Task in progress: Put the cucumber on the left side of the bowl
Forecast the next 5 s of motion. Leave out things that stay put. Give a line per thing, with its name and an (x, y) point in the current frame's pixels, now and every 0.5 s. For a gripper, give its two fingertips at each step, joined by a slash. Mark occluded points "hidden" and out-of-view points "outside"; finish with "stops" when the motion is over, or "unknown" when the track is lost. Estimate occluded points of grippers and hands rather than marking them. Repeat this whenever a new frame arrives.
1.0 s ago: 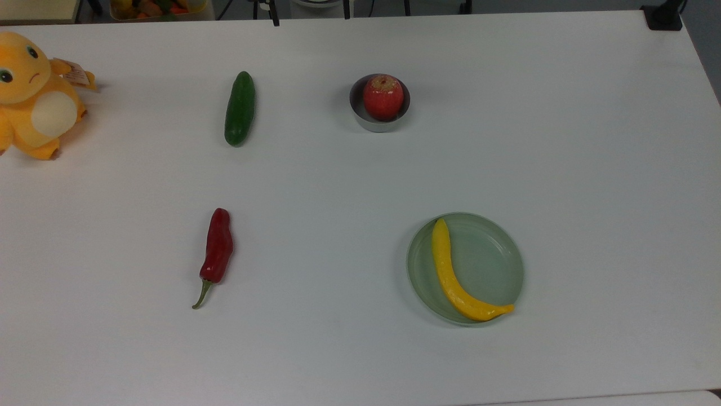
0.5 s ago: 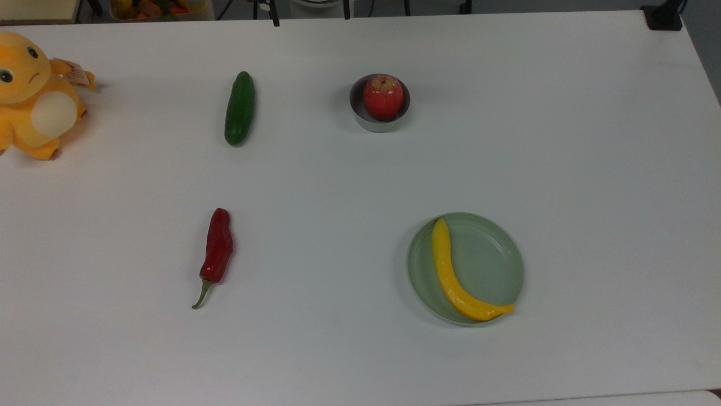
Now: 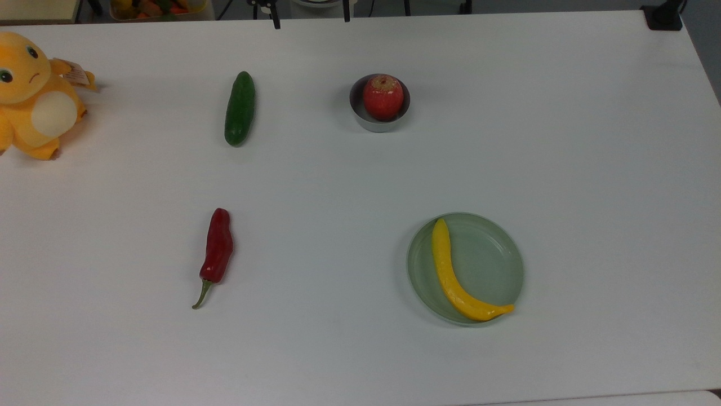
green cucumber: (240, 108) (240, 108) (240, 108) (240, 108) (240, 108) (240, 108) (238, 108) (240, 100) (287, 78) (377, 62) (431, 76)
gripper: (280, 24)/(343, 18) (260, 30)/(321, 27) (236, 41)/(291, 42) (230, 85)/(279, 87) (208, 106)/(255, 110) (211, 113)/(257, 117) (218, 114)/(253, 117) (222, 114)/(246, 116) (265, 75)/(293, 74) (368, 59)/(396, 58) (422, 91)/(448, 90)

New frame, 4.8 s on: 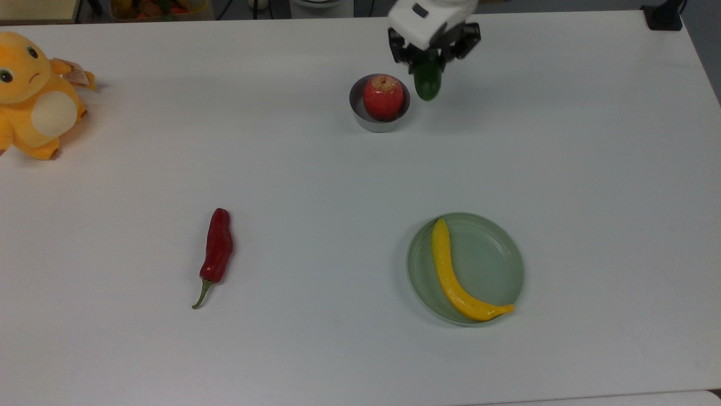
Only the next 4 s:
green cucumber: (426, 63) (438, 97) (442, 118) stops
gripper: (410, 70)/(437, 69) (432, 114)/(456, 113) (429, 123)/(454, 122) (421, 122)/(467, 120) (430, 101)/(483, 99) (366, 19)/(427, 26) outside/(343, 1) (276, 14)/(339, 6) unknown

